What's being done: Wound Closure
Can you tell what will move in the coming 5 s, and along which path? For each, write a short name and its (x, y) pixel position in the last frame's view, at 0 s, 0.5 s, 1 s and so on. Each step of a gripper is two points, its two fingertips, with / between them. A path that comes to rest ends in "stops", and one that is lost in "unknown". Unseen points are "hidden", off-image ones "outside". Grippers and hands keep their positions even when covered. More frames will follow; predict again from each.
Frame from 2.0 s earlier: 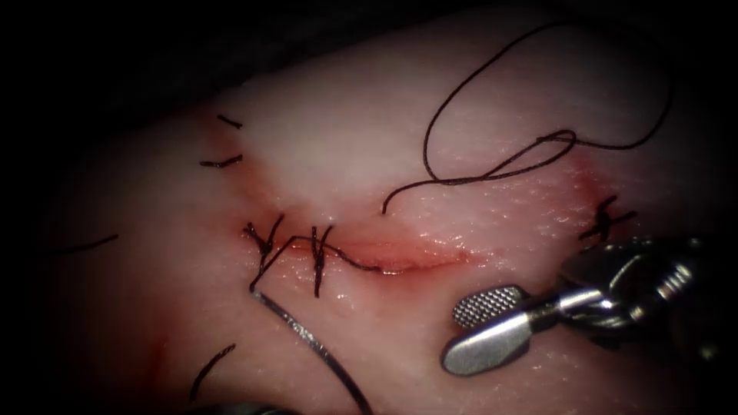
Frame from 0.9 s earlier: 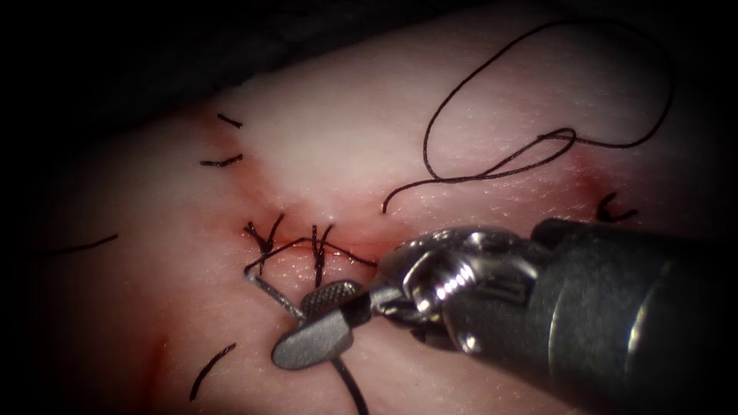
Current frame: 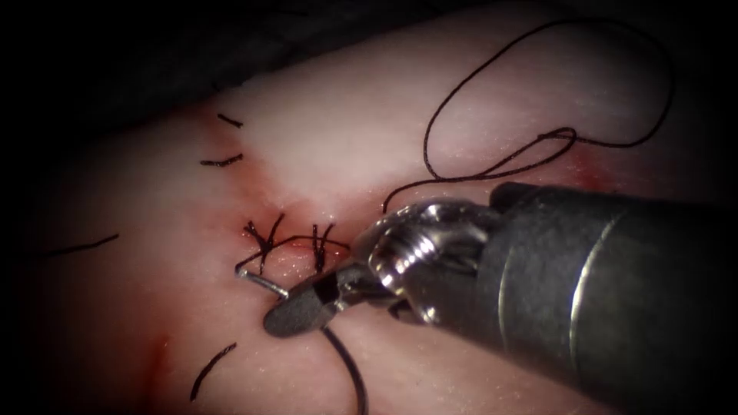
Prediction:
curved metal suture needle: (321, 329) (394, 282) (449, 246) (430, 251) (419, 251) (403, 264) (392, 273) (384, 281) (378, 290) (378, 300) (382, 302)
black suture thread: (496, 144) (512, 136) (524, 129) (519, 129) (511, 125) (508, 126) stops
left gripper: outside outside (337, 281)/(352, 378) (391, 263)/(405, 401) (400, 254)/(416, 365) (411, 251)/(424, 322) (413, 264)/(421, 309) (411, 281)/(416, 306) (411, 296)/(413, 307) (418, 303)/(419, 316) (409, 299)/(413, 332)
right gripper: (274, 311)/(265, 327) (344, 236)/(339, 255) (396, 175)/(394, 197) (378, 168)/(377, 197) (366, 145)/(364, 180) (350, 155)/(347, 190) (361, 179)/(359, 231) (378, 205)/(377, 278) (382, 219)/(371, 303) (361, 204)/(342, 284) (348, 201)/(329, 263)

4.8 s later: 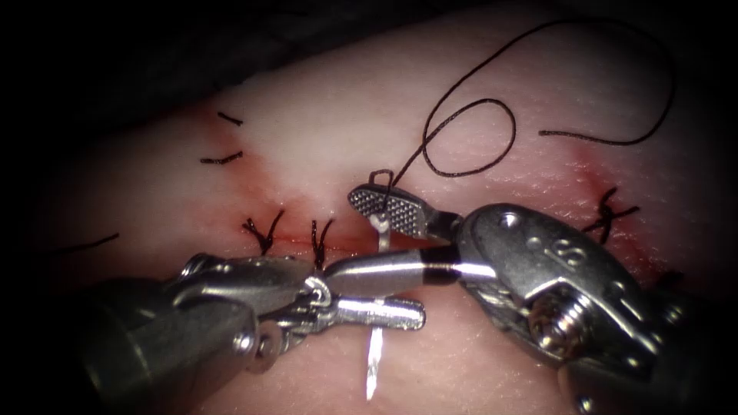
curved metal suture needle: (378, 305) (387, 298) (419, 257) (446, 227) (434, 238) (418, 238) (382, 217) (368, 237) (360, 257) (354, 263) (376, 243)
black suture thread: (507, 131) (507, 131) (512, 127) (515, 126) (512, 129) (503, 129) (488, 125) (479, 128) (475, 133) (476, 137) (490, 128)
left gripper: (422, 307)/(422, 322) (395, 289)/(403, 344) (385, 291)/(390, 333) (390, 287)/(387, 302) (378, 268)/(373, 276) (370, 270)/(361, 282) (365, 273)/(345, 293) (358, 272)/(336, 295) (351, 270)/(331, 296) (309, 266)/(304, 316) (310, 341)/(317, 403)
right gripper: (349, 196)/(326, 274) (345, 208)/(332, 251) (373, 180)/(365, 203) (402, 151)/(395, 173) (389, 161)/(381, 185) (374, 158)/(367, 183) (344, 134)/(336, 157) (332, 163)/(323, 187) (328, 187)/(318, 212) (327, 200)/(316, 225) (350, 188)/(339, 210)

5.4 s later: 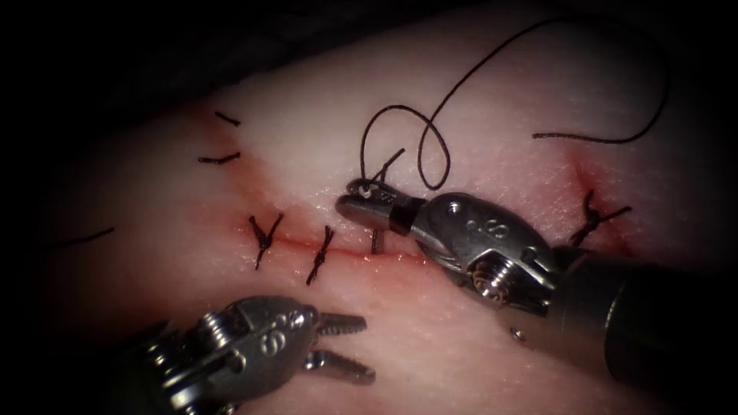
curved metal suture needle: (374, 231) (387, 231) (387, 233) (387, 236) (381, 249) (372, 266) (363, 282) (366, 289) (371, 294) (376, 279) (375, 273)
left gripper: (366, 324)/(374, 377) (368, 352)/(376, 401) (367, 358)/(373, 405) (366, 364)/(371, 409) (363, 368)/(368, 410) (360, 371)/(365, 410) (357, 373)/(362, 410) (354, 372)/(357, 409) (351, 371)/(353, 407) (345, 371)/(347, 407) (342, 372)/(344, 408)
right gripper: (347, 187)/(337, 204) (361, 174)/(351, 188) (359, 182)/(350, 194) (358, 190)/(349, 199) (349, 208)/(340, 217) (337, 228)/(329, 238) (326, 249)/(318, 258) (336, 243)/(318, 276) (348, 237)/(321, 291) (353, 189)/(320, 239) (349, 170)/(318, 217)

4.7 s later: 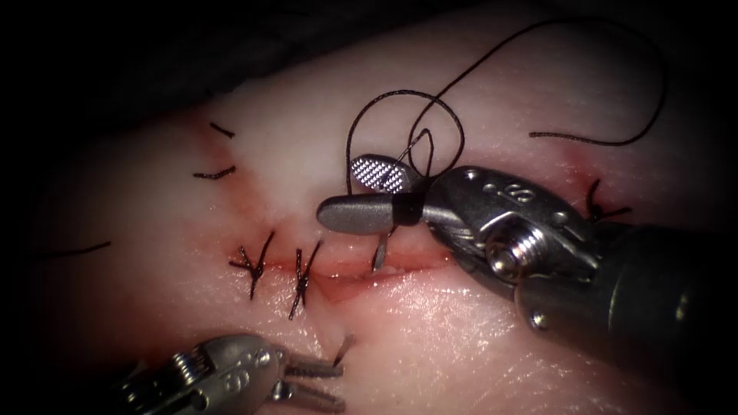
curved metal suture needle: (376, 271) (374, 274) (369, 279) (344, 309) (363, 301) (386, 275) (396, 267) (398, 271) (376, 285) (347, 299) (316, 312)
black suture thread: (480, 118) (480, 119) (476, 122) (459, 141) (466, 133) (467, 133) (468, 137) (470, 139) (470, 152) stops
left gripper: (343, 371)/(344, 407) (341, 372)/(344, 408) (333, 376)/(334, 410) (319, 370)/(319, 405) (315, 348)/(310, 405) (344, 313)/(333, 384) (378, 293)/(365, 361) (404, 286)/(389, 345) (394, 302)/(386, 328) (355, 325)/(347, 352) (308, 349)/(300, 386)
right gripper: (353, 166)/(318, 212) (347, 173)/(317, 220) (353, 183)/(339, 201) (317, 232)/(308, 241) (371, 225)/(344, 269) (437, 227)/(422, 280) (466, 243)/(455, 297) (467, 254)/(455, 309) (458, 264)/(447, 320) (463, 263)/(452, 327) (471, 259)/(462, 334)

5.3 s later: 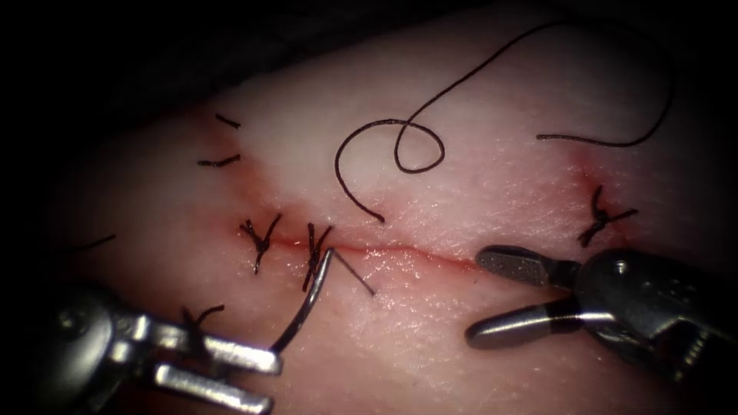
curved metal suture needle: (297, 320) (247, 185) (203, 129) (179, 167) (221, 369) (150, 352) (104, 219) (106, 225) (98, 238) (89, 251) hidden
black suture thread: (468, 148) (449, 143) (436, 143) (429, 152) (427, 210) (404, 219) (386, 190) (386, 190) (376, 211) (365, 232) (361, 236)
left gripper: (280, 363)/(271, 406) (226, 225)/(224, 277) (184, 188)/(189, 241) (153, 244)/(158, 300) outside outside (85, 259)/(89, 303) (89, 267)/(93, 310) (79, 285)/(83, 327) (69, 302)/(74, 344) outside
right gripper: (476, 257)/(467, 338) (416, 263)/(401, 346) (366, 266)/(343, 341) (354, 276)/(348, 288) (352, 406)/(349, 413) outside (357, 292)/(348, 391) (339, 261)/(338, 348) outside outside outside

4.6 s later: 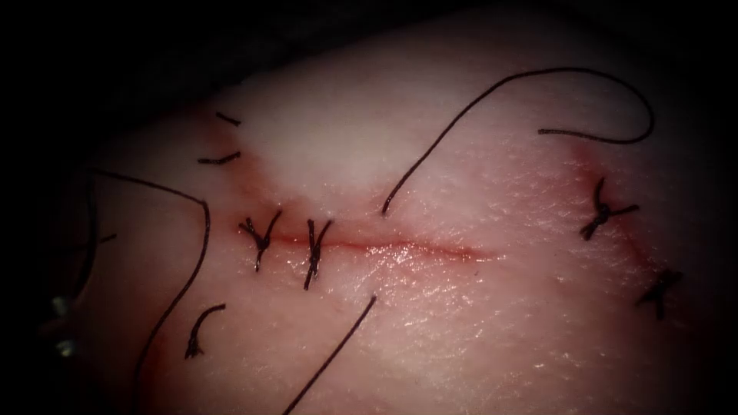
curved metal suture needle: (88, 254) hidden (40, 225) (55, 231) (67, 236) (63, 236) (58, 236) hidden hidden hidden hidden
black suture thread: (363, 236) (361, 236) (360, 236) (362, 239) (340, 263) (340, 256) (340, 252) (340, 261) stops
left gripper: (67, 305)/(72, 347) outside outside (28, 265)/(33, 294) (43, 273)/(48, 297) (38, 274)/(44, 300) (30, 272)/(36, 296) outside outside outside outside
right gripper: outside (354, 274)/(366, 365) (344, 274)/(357, 360) (347, 338)/(349, 352) outside (341, 345)/(363, 413) (379, 303)/(400, 390) (471, 321)/(481, 407) (449, 232)/(446, 334) (386, 220)/(382, 315) (408, 309)/(408, 326)

